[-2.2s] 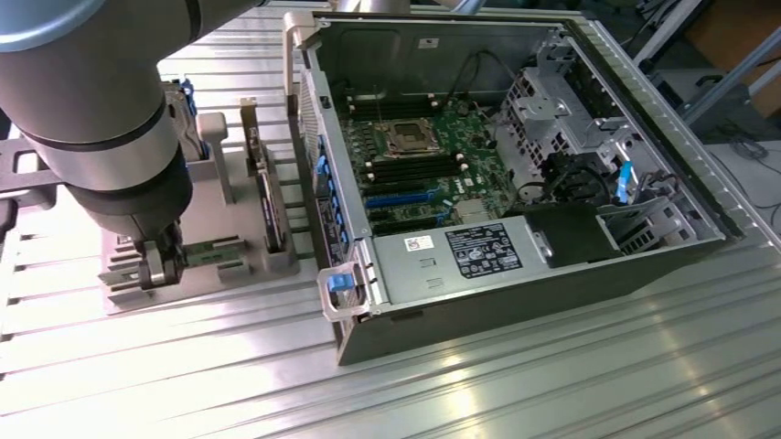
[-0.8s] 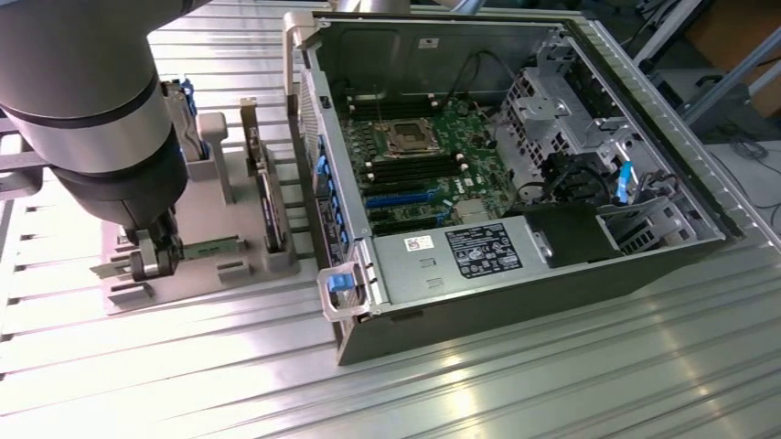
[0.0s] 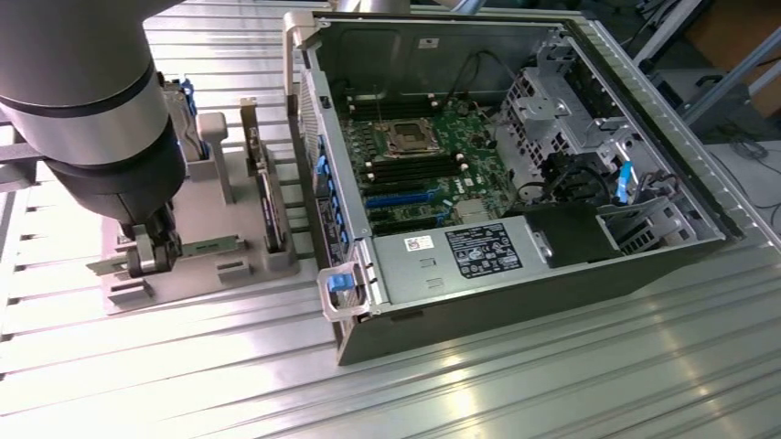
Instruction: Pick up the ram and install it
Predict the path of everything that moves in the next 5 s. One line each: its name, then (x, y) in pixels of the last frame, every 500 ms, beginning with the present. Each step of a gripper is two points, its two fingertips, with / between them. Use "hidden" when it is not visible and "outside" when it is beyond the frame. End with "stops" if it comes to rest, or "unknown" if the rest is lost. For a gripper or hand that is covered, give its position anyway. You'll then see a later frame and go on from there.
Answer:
green RAM stick: (164, 255) (162, 253) (160, 251) (158, 248) (156, 245) (154, 242) (153, 240) (150, 236) (146, 231) (142, 226) (138, 219)
black two-finger gripper: (162, 257)/(161, 249) (161, 255)/(159, 246) (159, 252)/(158, 244) (157, 249)/(156, 241) (154, 246)/(153, 238) (152, 243)/(151, 234) (149, 240)/(148, 231) (146, 236)/(145, 227) (143, 231)/(142, 222) (140, 225)/(138, 217) (135, 218)/(134, 210)

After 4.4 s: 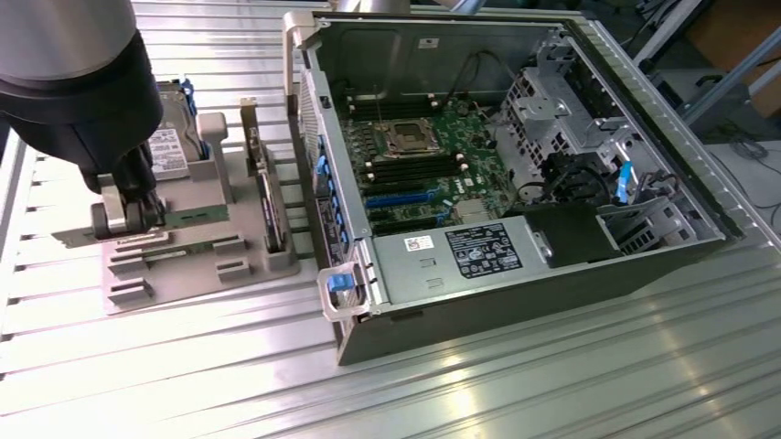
green RAM stick: (143, 227) (139, 220) (134, 214) (130, 208) (126, 201) (119, 191) (111, 182) (102, 171) (93, 160) (84, 149) (76, 139)
black two-finger gripper: (140, 227)/(139, 218) (136, 220)/(135, 211) (132, 213)/(131, 204) (128, 206)/(127, 197) (123, 198)/(122, 190) (117, 188)/(116, 180) (112, 179)/(111, 170) (107, 167)/(106, 158) (100, 154)/(99, 145) (93, 142)/(92, 134) (87, 131)/(85, 123)

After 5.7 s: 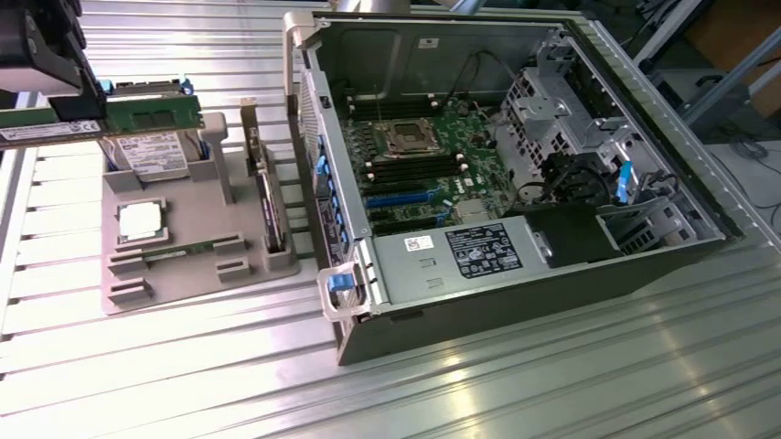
green RAM stick: (65, 124) (58, 113) (52, 103) (45, 92) (37, 81) (31, 70) (28, 61) (38, 62) (64, 75) (94, 92) (128, 114)
black two-finger gripper: (78, 117)/(77, 109) (72, 106)/(70, 97) (65, 94)/(64, 86) (58, 83)/(57, 74) (51, 71)/(50, 62) (44, 59)/(44, 50) (41, 50)/(41, 42) (53, 51)/(53, 42) (81, 65)/(81, 57) (112, 84)/(112, 75) (144, 106)/(144, 98)

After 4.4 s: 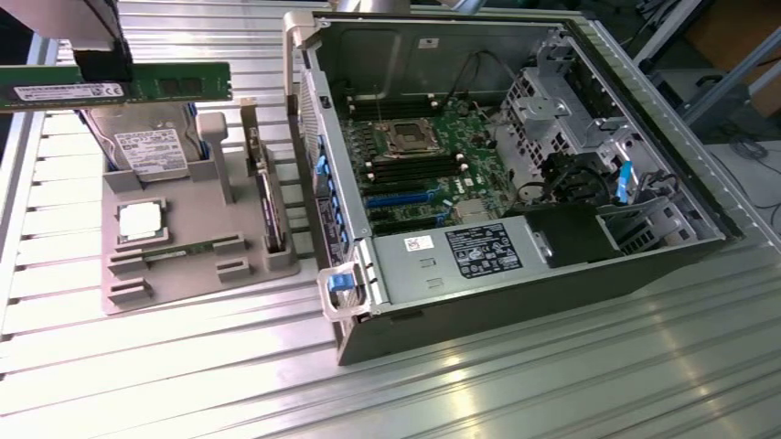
green RAM stick: (88, 88) (121, 110) (160, 127) (204, 139) (247, 142) (272, 144) (285, 144) (298, 144) (311, 144) (323, 143) (336, 143)
black two-finger gripper: (106, 79)/(106, 71) (138, 102)/(138, 93) (177, 120)/(177, 112) (221, 134)/(221, 125) (264, 138)/(263, 131) (288, 140)/(287, 133) (301, 140)/(300, 133) (313, 140)/(312, 133) (326, 140)/(325, 133) (338, 140)/(336, 132) (349, 139)/(348, 132)

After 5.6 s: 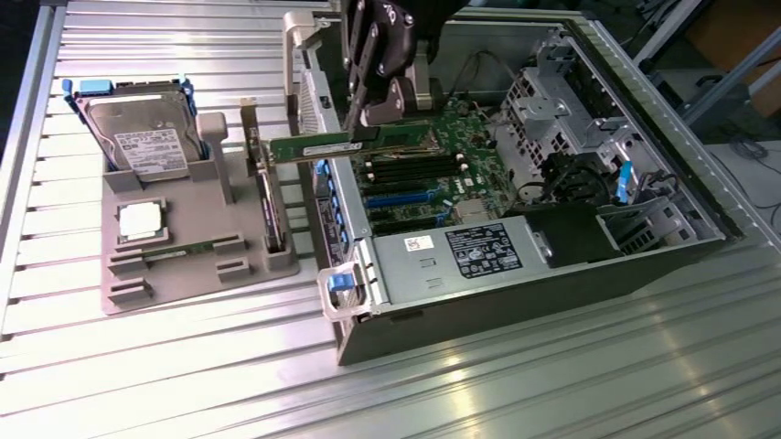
green RAM stick: (350, 143) (366, 142) (379, 141) (389, 140) (405, 139) (420, 139) (435, 138) (447, 138) (460, 137) (476, 137) (489, 136)
black two-finger gripper: (364, 139)/(362, 132) (379, 138)/(378, 131) (393, 137)/(391, 130) (404, 137)/(403, 129) (419, 136)/(417, 129) (434, 136)/(432, 128) (449, 135)/(446, 128) (462, 135)/(459, 127) (476, 134)/(473, 127) (491, 133)/(489, 126) (505, 132)/(502, 125)

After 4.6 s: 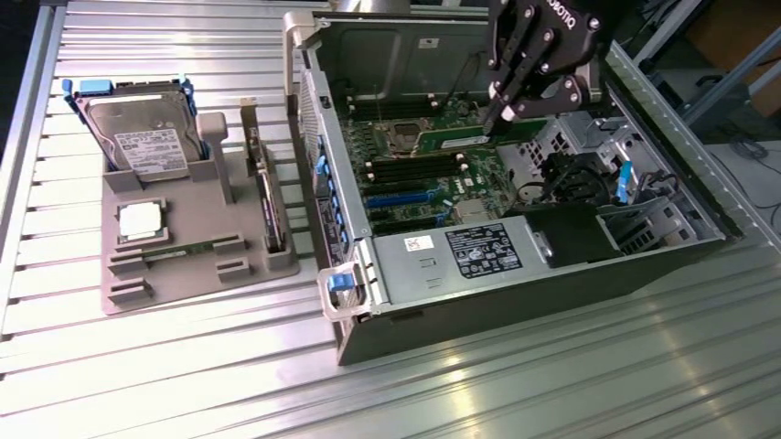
green RAM stick: (480, 137) (492, 136) (503, 135) (512, 134) (520, 134) (526, 131) (526, 121) (526, 111) (525, 104) (523, 97) (520, 88)
black two-finger gripper: (494, 133)/(492, 126) (507, 132)/(505, 125) (519, 132)/(517, 124) (528, 132)/(525, 124) (536, 131)/(533, 124) (542, 128)/(539, 121) (541, 118)/(539, 111) (541, 108)/(538, 100) (540, 99)/(537, 92) (538, 92)/(535, 85) (535, 84)/(532, 77)

